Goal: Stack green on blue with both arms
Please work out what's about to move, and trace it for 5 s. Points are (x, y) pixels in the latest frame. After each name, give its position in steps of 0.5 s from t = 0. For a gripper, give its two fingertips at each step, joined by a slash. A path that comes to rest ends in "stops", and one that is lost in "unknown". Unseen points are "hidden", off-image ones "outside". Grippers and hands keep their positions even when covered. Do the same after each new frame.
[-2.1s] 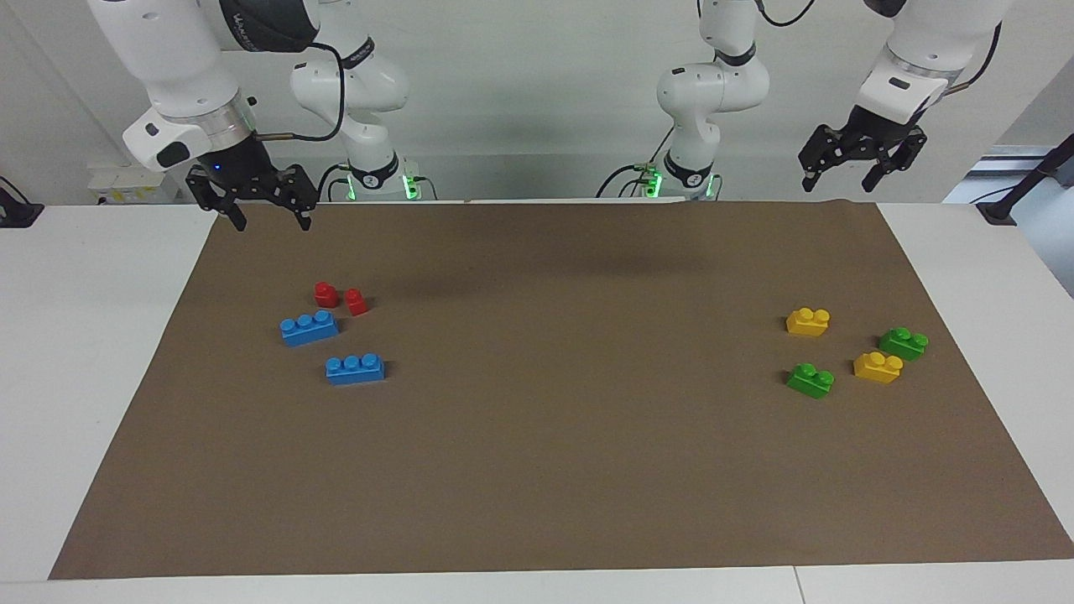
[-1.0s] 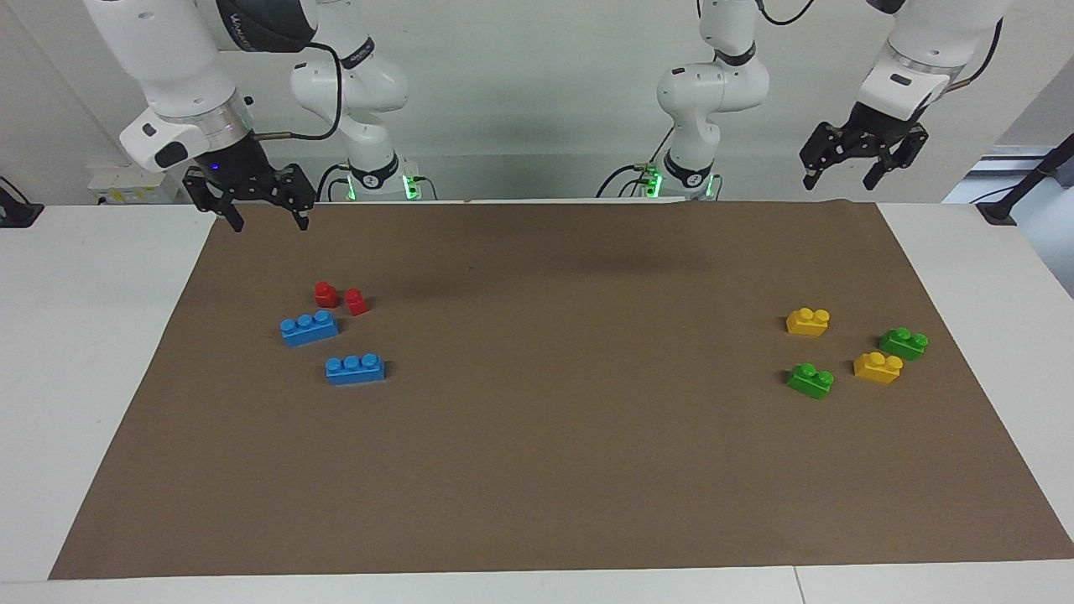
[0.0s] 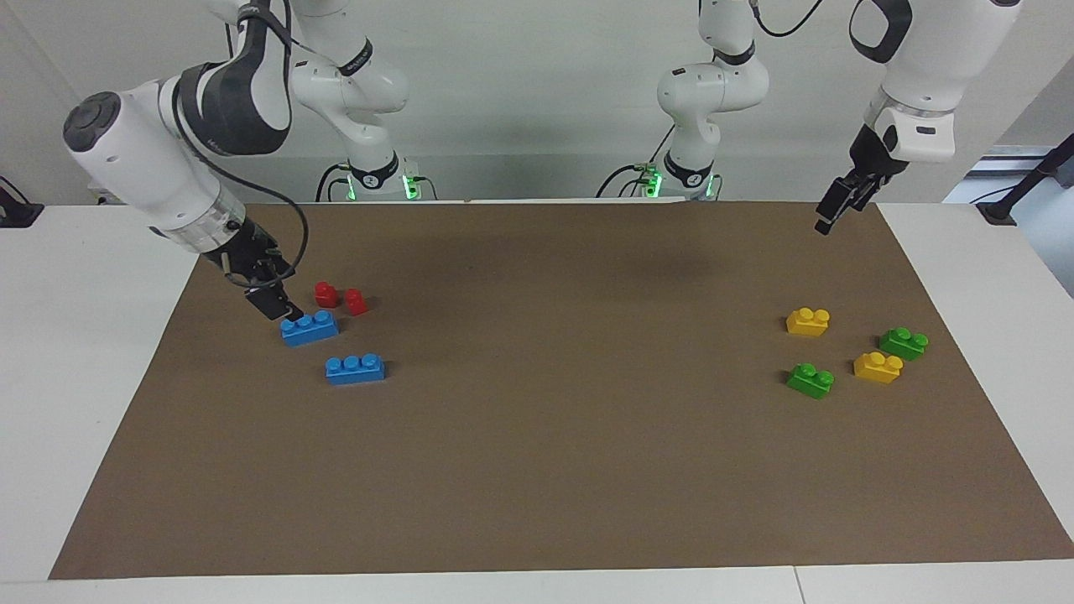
long blue brick: (354, 369) (354, 369) (354, 369) (354, 369) (354, 369) (354, 369) (360, 365) (398, 340) (502, 307) (565, 304) (563, 306)
green brick: (811, 381) (811, 381) (811, 381) (811, 381) (811, 381) (810, 381) (809, 379) (809, 379) (811, 371) (808, 354) (740, 319)
robot's left gripper: (826, 230)/(857, 208) (850, 282)/(859, 249) (846, 339)/(849, 303) (847, 376)/(851, 337) (834, 389)/(840, 351) (828, 396)/(832, 358) (823, 399)/(827, 361) (823, 399)/(826, 368) (822, 393)/(823, 379) (828, 368)/(828, 353) (759, 330)/(755, 314)
robot's right gripper: (291, 278)/(298, 317) (296, 311)/(294, 353) (314, 327)/(310, 369) (330, 341)/(326, 383) (338, 347)/(334, 389) (338, 361)/(335, 396) (343, 369)/(342, 384) (377, 345)/(377, 361) (511, 298)/(515, 313) (544, 305)/(545, 319) (543, 306)/(544, 319)

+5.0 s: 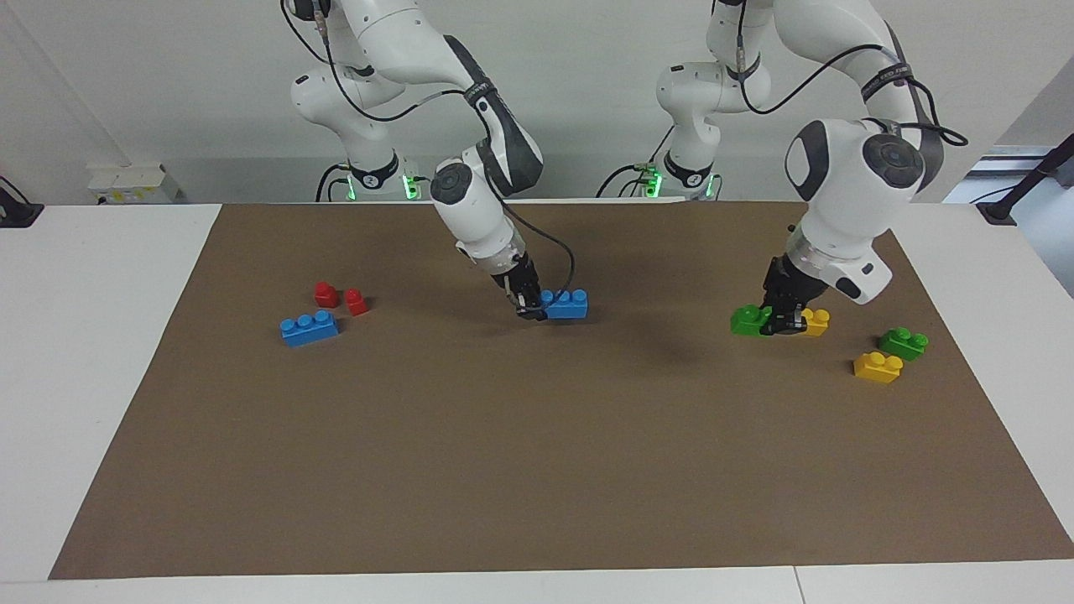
green brick: (750, 320) (650, 304) (600, 293) (574, 292) (575, 300) stops
robot's left gripper: (768, 333)/(765, 317) (664, 315)/(659, 300) (615, 302)/(610, 288) (587, 299)/(582, 286) (590, 309)/(585, 297) (584, 305)/(580, 293) (584, 305)/(580, 294) (582, 305)/(578, 294) (582, 308)/(578, 298) (587, 313)/(579, 294) (619, 321)/(607, 291)
robot's right gripper: (543, 306)/(544, 319) (549, 311)/(550, 324) (544, 315)/(545, 328) (543, 316)/(544, 329) (545, 316)/(546, 328) (545, 316)/(546, 328) (545, 316)/(546, 328) (545, 316)/(546, 329) (545, 316)/(546, 329) (540, 315)/(540, 336) (515, 315)/(511, 350)

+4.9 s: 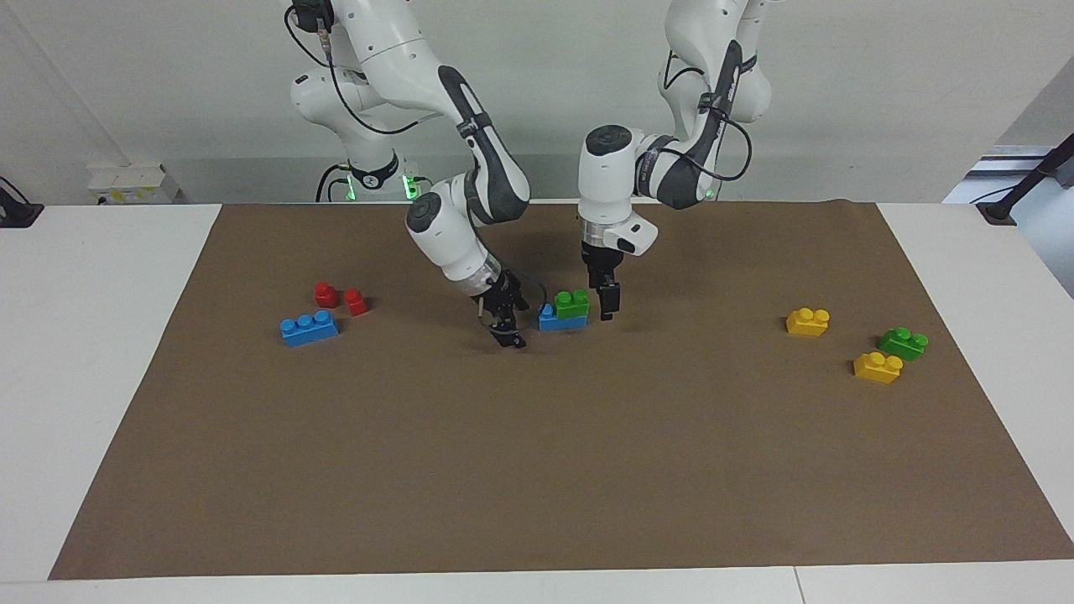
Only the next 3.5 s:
robot's left gripper: (607, 320)/(595, 290) (663, 320)/(648, 289) (715, 332)/(708, 298) (764, 333)/(779, 300) (810, 306)/(849, 285) (816, 250)/(863, 239) (827, 223)/(878, 215) (824, 225)/(875, 217)
robot's right gripper: (526, 312)/(523, 346) (460, 306)/(466, 344) (360, 264)/(393, 289) (283, 223)/(341, 223) (264, 226)/(322, 224) (264, 234)/(322, 232) (254, 235)/(314, 234) (254, 235)/(314, 234)

